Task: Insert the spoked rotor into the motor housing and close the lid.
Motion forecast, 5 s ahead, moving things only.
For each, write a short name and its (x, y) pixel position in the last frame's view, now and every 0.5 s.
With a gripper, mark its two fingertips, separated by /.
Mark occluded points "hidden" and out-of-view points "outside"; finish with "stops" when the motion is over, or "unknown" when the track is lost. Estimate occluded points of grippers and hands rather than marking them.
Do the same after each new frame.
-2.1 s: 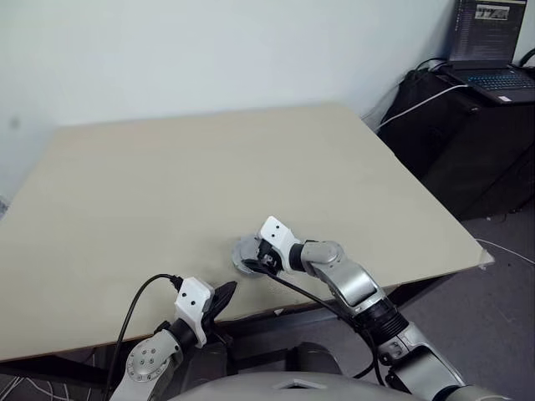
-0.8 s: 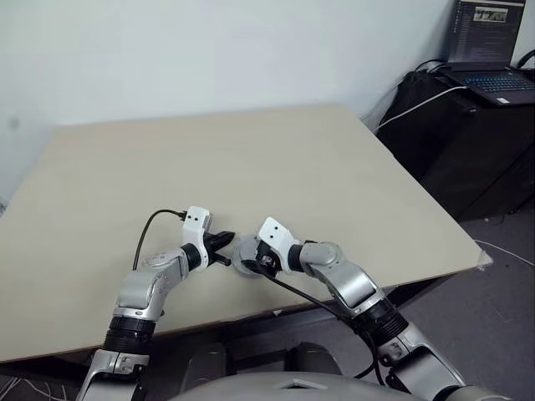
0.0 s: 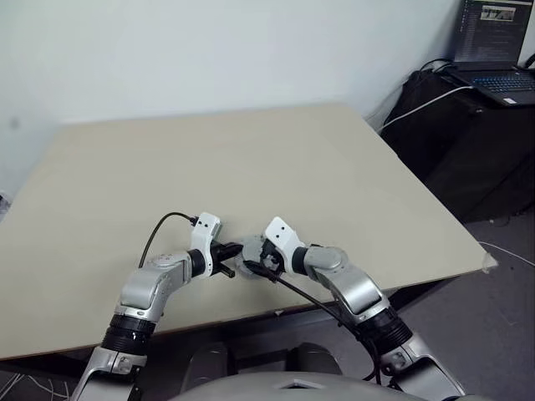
grey round motor housing with lid: (254, 256) (255, 257) (255, 257) (255, 257) (251, 257) (247, 256) (248, 257) (248, 258) (247, 258) (249, 247) (251, 229)
left gripper: (243, 246)/(238, 251) (244, 246)/(239, 251) (245, 246)/(239, 251) (244, 246)/(239, 251) (239, 246)/(234, 251) (234, 246)/(230, 251) (237, 245)/(233, 251) (236, 245)/(233, 251) (235, 245)/(232, 252) (232, 246)/(229, 254) (227, 247)/(225, 256)
right gripper: (243, 262)/(264, 242) (254, 257)/(278, 246) (260, 254)/(281, 253) (256, 256)/(263, 262) (255, 251)/(262, 263) (253, 247)/(261, 264) (252, 253)/(260, 268) (253, 258)/(261, 270) (255, 259)/(263, 271) (258, 248)/(265, 261) (260, 231)/(267, 245)

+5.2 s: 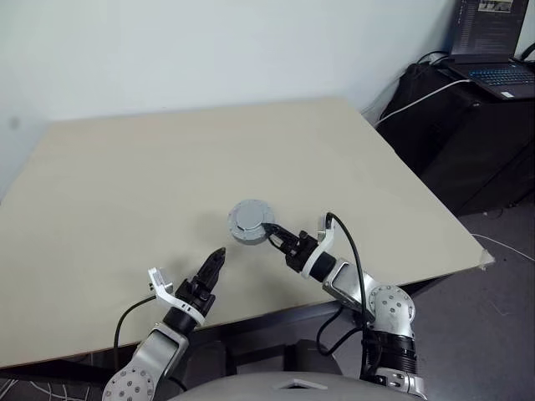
grey round motor housing with lid: (252, 221) (234, 239) (230, 246) (230, 246) (227, 247) (209, 231) (195, 216) (192, 210) (192, 213) stops
left gripper: (225, 247)/(223, 257) (227, 240)/(225, 252) (227, 237)/(226, 250) (227, 238)/(226, 250) (225, 239)/(224, 250) (208, 223)/(207, 234) (195, 207)/(194, 218) (195, 207)/(191, 219) (201, 226)/(187, 238) (206, 245)/(184, 256) (211, 253)/(178, 252)
right gripper: (262, 224)/(267, 238) (244, 240)/(252, 254) (241, 247)/(249, 261) (242, 247)/(249, 261) (248, 239)/(256, 251) (256, 248)/(275, 234) (268, 259)/(292, 235) (275, 266)/(300, 245) (274, 270)/(298, 248) (273, 273)/(297, 252) (291, 259)/(321, 247)

